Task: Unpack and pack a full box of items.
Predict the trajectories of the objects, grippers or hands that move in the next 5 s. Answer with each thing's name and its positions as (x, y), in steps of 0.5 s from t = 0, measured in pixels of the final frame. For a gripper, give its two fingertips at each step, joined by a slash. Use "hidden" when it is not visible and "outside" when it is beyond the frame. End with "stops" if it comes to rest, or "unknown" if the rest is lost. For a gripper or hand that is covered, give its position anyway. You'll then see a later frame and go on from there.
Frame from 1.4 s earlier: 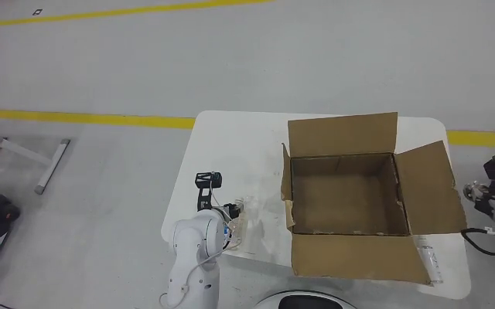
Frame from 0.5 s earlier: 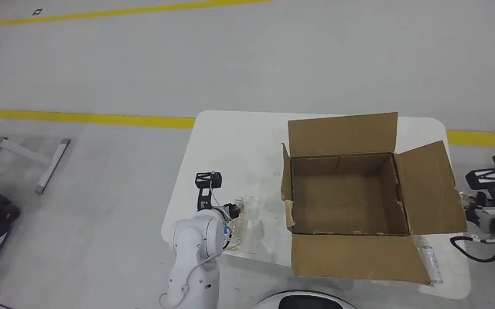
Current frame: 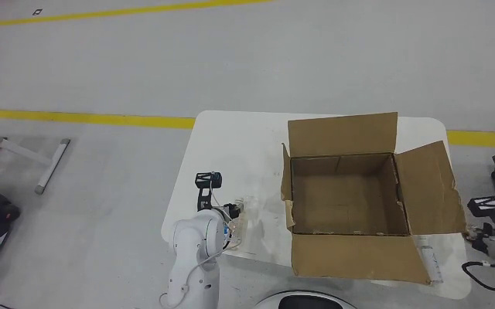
clear plastic water bottle: (237, 223) (237, 223) (237, 223) (237, 223) (237, 223) (237, 223) (237, 223) (237, 223) (233, 220) (227, 216) (222, 213)
round metal flange: (472, 233) (461, 241) (451, 250) (445, 253) stops
left gripper: (233, 205)/(242, 207) (233, 205)/(242, 207) (233, 205)/(242, 207) (233, 205)/(242, 207) (233, 205)/(242, 207) (233, 205)/(242, 207) (233, 205)/(242, 207) (226, 224)/(240, 229) (219, 224)/(235, 232) (215, 219)/(232, 226) (211, 215)/(228, 222)
right gripper: (467, 237)/(473, 228) (456, 245)/(463, 236) (445, 253)/(452, 245) (439, 256)/(447, 248) (468, 239)/(475, 225) outside outside (490, 187)/(493, 176) (488, 183)/(493, 174) (486, 180)/(492, 174) (482, 181)/(490, 174)

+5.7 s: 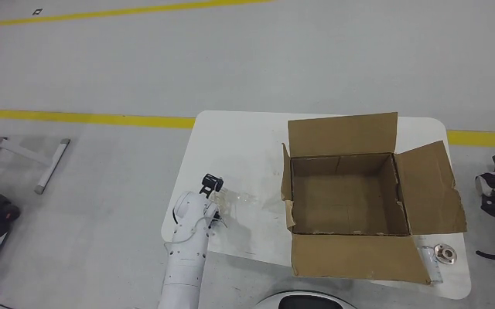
open cardboard box: (360, 198) (360, 198) (359, 198) (357, 198) (357, 198) (356, 198) (350, 199) (344, 199) (339, 200) (336, 199) (325, 199)
clear plastic water bottle: (217, 209) (215, 209) (214, 208) (211, 203) (214, 184) (237, 167) (237, 167) (242, 160) (266, 133) (297, 141) (312, 153)
left gripper: (205, 211)/(220, 217) (204, 210)/(219, 216) (203, 208)/(219, 214) (201, 201)/(218, 207) (204, 176)/(225, 183) (227, 158)/(251, 170) (227, 158)/(251, 170) (231, 151)/(256, 163) (256, 123)/(283, 138) (289, 130)/(314, 144) (305, 143)/(328, 156)
right gripper: (477, 182)/(486, 175) (478, 180)/(487, 174) (480, 180)/(489, 174) (482, 180)/(491, 174) (483, 176)/(490, 173) (470, 177)/(475, 176) (440, 186)/(444, 183) (415, 193)/(418, 189) (410, 193)/(413, 190) (407, 194)/(410, 191) (397, 195)/(400, 191)

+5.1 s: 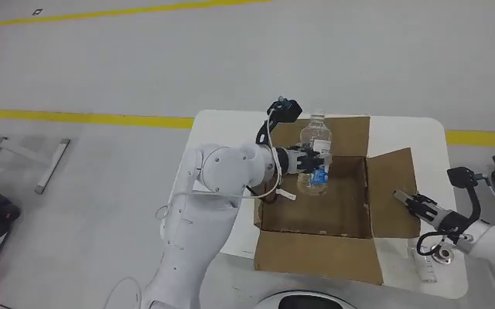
clear plastic water bottle: (315, 155) (309, 165) (305, 178) (298, 190) (289, 193) (284, 198) stops
left gripper: (308, 145)/(330, 158) (303, 158)/(324, 169) (299, 172)/(318, 181) (292, 184)/(310, 190) (289, 183)/(306, 188) (298, 176)/(316, 182) (303, 173)/(322, 179) (288, 165)/(303, 169) (276, 160)/(285, 163) stops
right gripper: (394, 195)/(398, 191) (394, 195)/(397, 192) (394, 194)/(397, 191) (394, 192)/(397, 188) (394, 193)/(397, 189) (395, 195)/(399, 191) (407, 190)/(426, 187) (433, 197)/(465, 191) (456, 209)/(476, 203) (459, 226)/(468, 220) (444, 246)/(453, 239)

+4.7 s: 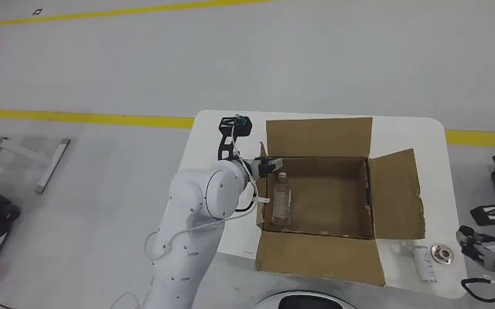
small white spray bottle: (422, 259) (422, 259) (422, 259) (422, 259) (426, 236) (431, 208) (421, 191) (387, 191) (353, 191) (333, 191) (312, 192)
left gripper: (275, 161)/(282, 163) (275, 161)/(282, 163) (275, 161)/(282, 163) (275, 161)/(282, 163) (275, 161)/(282, 163) (275, 161)/(282, 163) (265, 160)/(273, 162) (242, 157)/(250, 158) (219, 154)/(227, 154) stops
right gripper: (456, 235)/(465, 229) (436, 254)/(445, 245) (420, 260)/(436, 251) (414, 261)/(431, 254) (416, 239)/(436, 230) (419, 211)/(443, 201) (408, 194)/(434, 183) (377, 194)/(399, 183) (345, 194)/(364, 183) (326, 196)/(342, 186) (306, 199)/(320, 188)

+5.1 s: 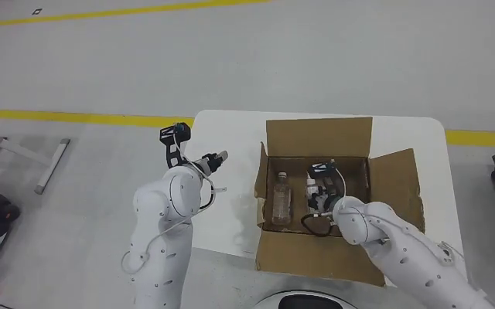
small white spray bottle: (312, 195) (300, 201) (295, 201) (301, 201) (310, 202) (306, 202) stops
right gripper: (307, 202)/(320, 193) (293, 207)/(307, 201) (288, 204)/(303, 199) (307, 191)/(326, 186) (343, 174)/(360, 168) (389, 159)/(400, 155) (453, 160)/(466, 156) (474, 214)/(483, 207) (474, 251)/(482, 241) (452, 257)/(462, 247) (442, 257)/(452, 247)

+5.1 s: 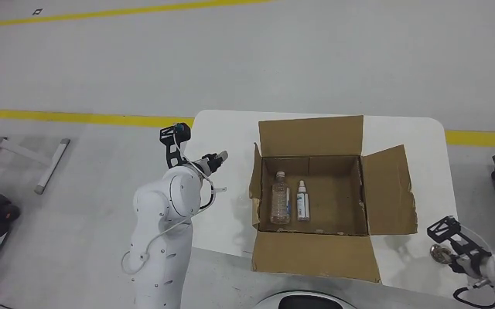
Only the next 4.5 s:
round metal flange: (442, 253) (442, 253) (442, 253) (442, 252) (442, 250) (455, 179) (437, 174) (409, 177) (372, 187) (336, 197)
right gripper: (441, 256)/(451, 246) (436, 256)/(447, 246) (435, 256)/(446, 247) (435, 255)/(444, 247) (435, 252)/(444, 243) (451, 183)/(463, 175) (433, 179)/(447, 170) (405, 182)/(417, 173) (368, 191)/(379, 183) (330, 200)/(340, 192)

